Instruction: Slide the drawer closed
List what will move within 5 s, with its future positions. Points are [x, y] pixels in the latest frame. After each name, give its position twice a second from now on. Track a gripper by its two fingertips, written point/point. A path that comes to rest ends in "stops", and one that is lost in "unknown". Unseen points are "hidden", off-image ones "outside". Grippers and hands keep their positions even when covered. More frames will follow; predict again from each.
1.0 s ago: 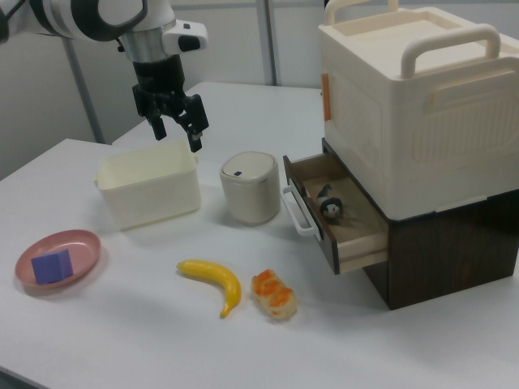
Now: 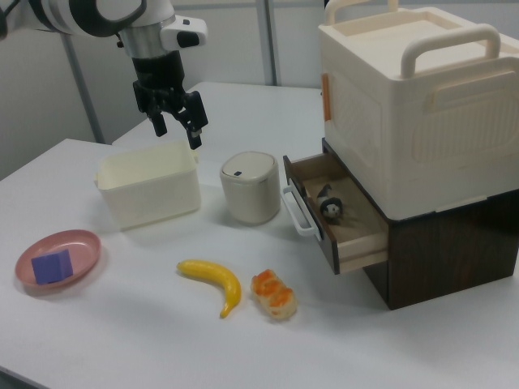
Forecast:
dark wooden drawer with white handle: [350, 206] [350, 206] [350, 206] [350, 206] [350, 206] [350, 206] [358, 204] [376, 200] [389, 197] [396, 195] [396, 195]
gripper: [196, 146]/[164, 135] [196, 147]/[164, 135] [194, 150]/[162, 139] [194, 154]/[170, 145] [202, 189]/[202, 189] [253, 213]/[253, 213] [273, 228]/[273, 228] [307, 222]/[307, 221] [340, 218]/[340, 218] [344, 221]/[344, 221] [272, 208]/[272, 208]

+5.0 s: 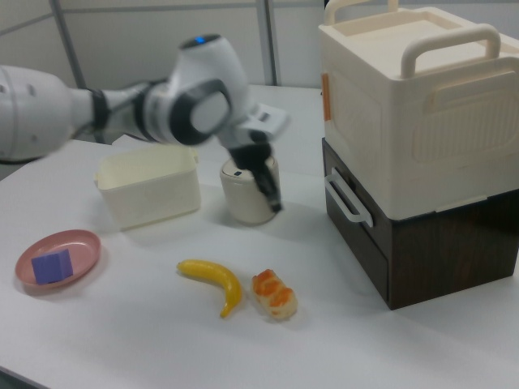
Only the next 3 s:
gripper: [282, 210]/[282, 210] [221, 194]/[221, 194] [208, 172]/[194, 166] [214, 151]/[182, 141] [209, 143]/[177, 133] [199, 143]/[174, 130] [205, 141]/[175, 130]

